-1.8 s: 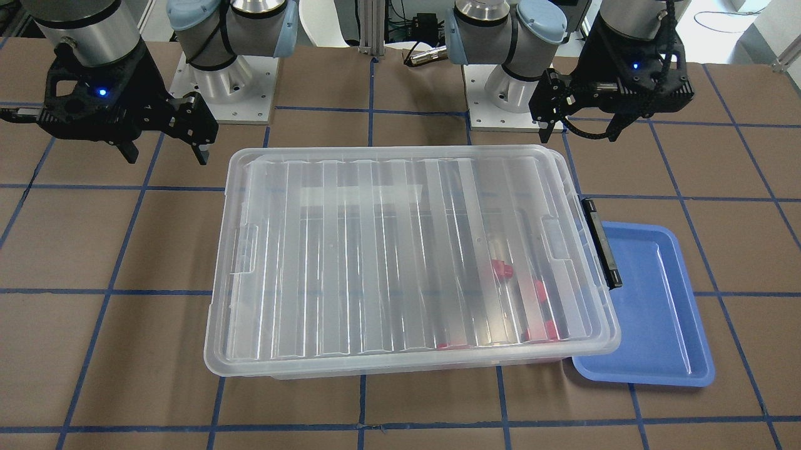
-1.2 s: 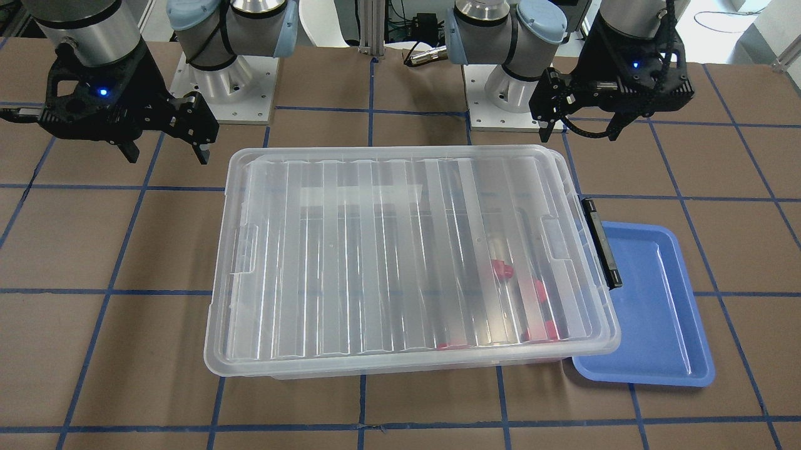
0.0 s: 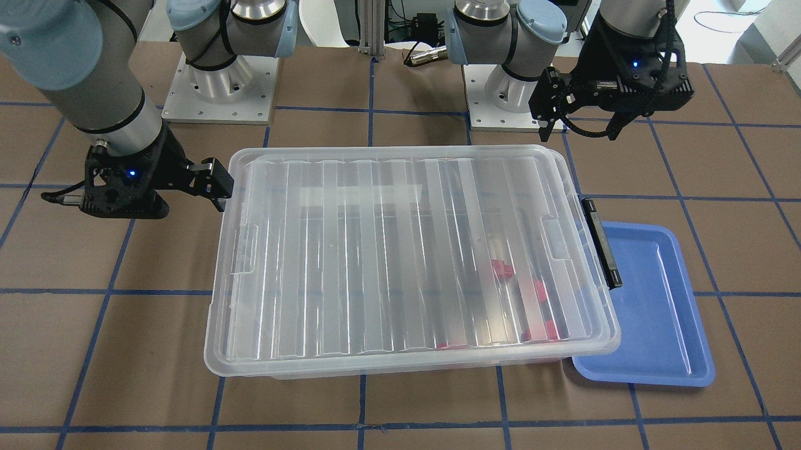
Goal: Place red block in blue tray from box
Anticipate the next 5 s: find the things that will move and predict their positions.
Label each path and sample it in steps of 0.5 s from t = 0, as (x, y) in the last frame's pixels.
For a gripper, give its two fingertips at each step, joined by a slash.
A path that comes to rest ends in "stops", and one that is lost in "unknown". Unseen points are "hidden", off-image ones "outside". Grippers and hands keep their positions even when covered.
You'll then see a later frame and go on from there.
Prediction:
clear plastic box lid: (407, 256) (407, 256) (407, 256) (407, 256) (378, 257) (349, 258) (333, 258) (317, 258) (305, 259) (304, 259) (296, 259)
robot's left gripper: (605, 139)/(545, 139) (606, 139)/(545, 139) (606, 139)/(545, 139) (605, 139)/(545, 139) (606, 139)/(545, 139) (606, 139)/(545, 139) (605, 139)/(545, 139) (605, 139)/(545, 139) (604, 140)/(544, 140) (596, 141)/(544, 153) (548, 169)/(523, 202)
robot's right gripper: (220, 206)/(162, 205) (233, 240)/(177, 241) (236, 246)/(181, 247) (233, 250)/(178, 251) (211, 256)/(154, 256) (174, 259)/(116, 257) (142, 259)/(84, 256) (118, 261)/(57, 258) (113, 260)/(51, 259) (121, 256)/(59, 256) (126, 258)/(66, 259)

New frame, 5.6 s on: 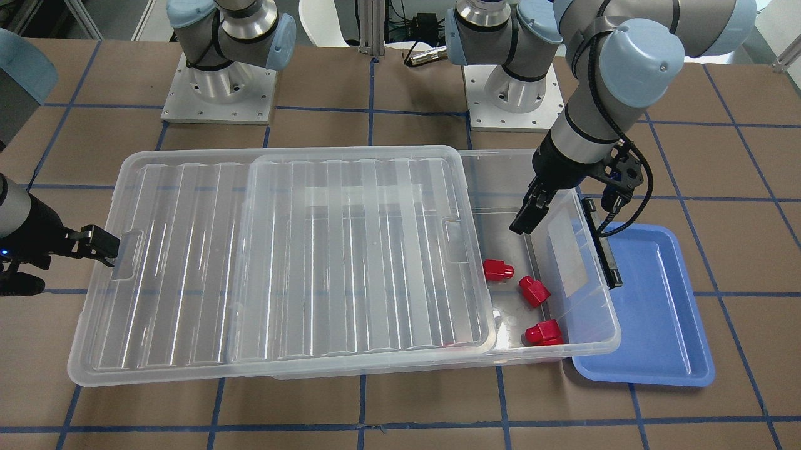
red block: (498, 270) (498, 270) (498, 270) (498, 270) (498, 270) (498, 270) (499, 271) (502, 272) (545, 256) (594, 237) (639, 235)
robot's left gripper: (531, 196)/(515, 233) (521, 205)/(508, 244) (515, 219)/(502, 259) (508, 230)/(494, 268) (502, 245)/(489, 281) (499, 254)/(486, 289) (494, 268)/(485, 291) (496, 275)/(490, 288) (508, 257)/(502, 270) (551, 222)/(540, 233) (648, 228)/(633, 234)
robot's right gripper: (111, 261)/(50, 262) (101, 260)/(41, 261) (100, 260)/(39, 261) (90, 245)/(26, 246) (77, 207)/(7, 206) (103, 194)/(34, 193) (112, 193)/(44, 193) stops

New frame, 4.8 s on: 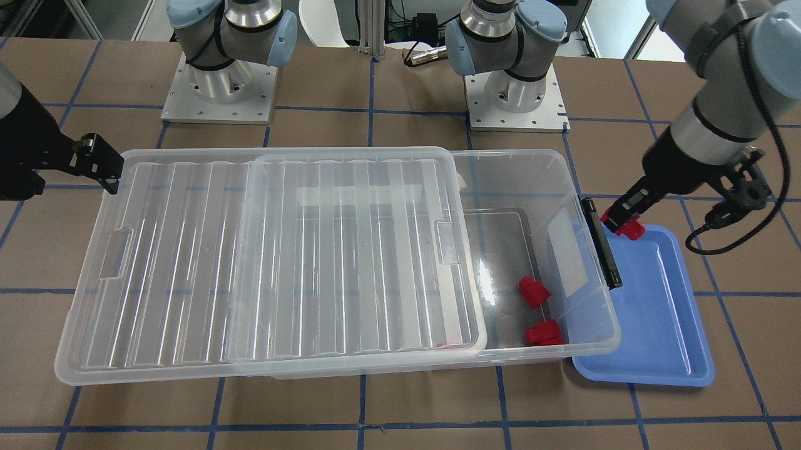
clear plastic box lid: (278, 260) (278, 260) (278, 260) (278, 260) (278, 260) (278, 260) (278, 260) (279, 260) (282, 259) (292, 259) (314, 258)
red block: (625, 225) (661, 250) (655, 261) (645, 271) (634, 280) stops
robot's left gripper: (617, 222)/(604, 231) (663, 249)/(646, 249) (646, 287)/(631, 286) (667, 283)/(628, 280) (705, 217)/(654, 216) (618, 145)/(559, 149) (586, 137)/(526, 140) (588, 142)/(527, 145) (614, 152)/(553, 156) stops
robot's right gripper: (113, 189)/(44, 188) (115, 189)/(47, 188) (116, 189)/(48, 188) (115, 190)/(47, 189) (91, 203)/(23, 204) (62, 233)/outside (69, 246)/(5, 251) (84, 246)/(24, 252) (92, 240)/(34, 246) (102, 240)/(45, 242) (129, 243)/(72, 244)

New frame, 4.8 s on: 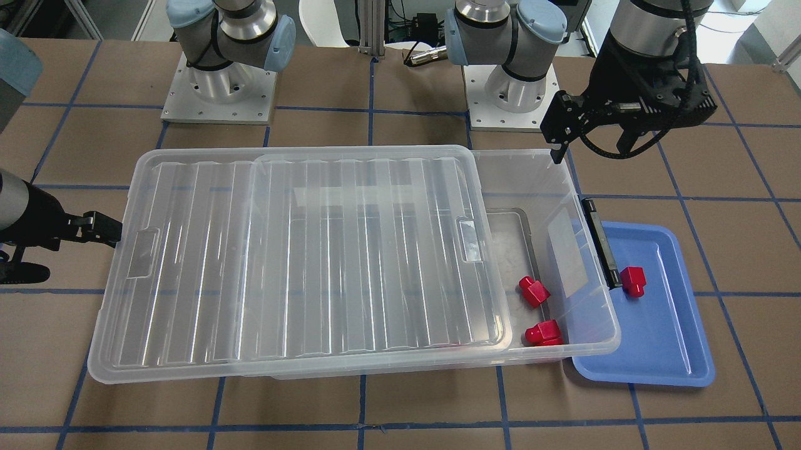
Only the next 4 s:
clear plastic box lid: (303, 259) (330, 258) (358, 257) (385, 256) (393, 256) (400, 256) stops
robot's right gripper: (117, 242)/(60, 243) (149, 245)/(92, 245) (180, 245)/(123, 244) (197, 245)/(141, 243) (207, 245)/(151, 243) (201, 247)/(144, 244) (180, 200)/(114, 196) (198, 161)/(131, 158) (204, 141)/(139, 138)

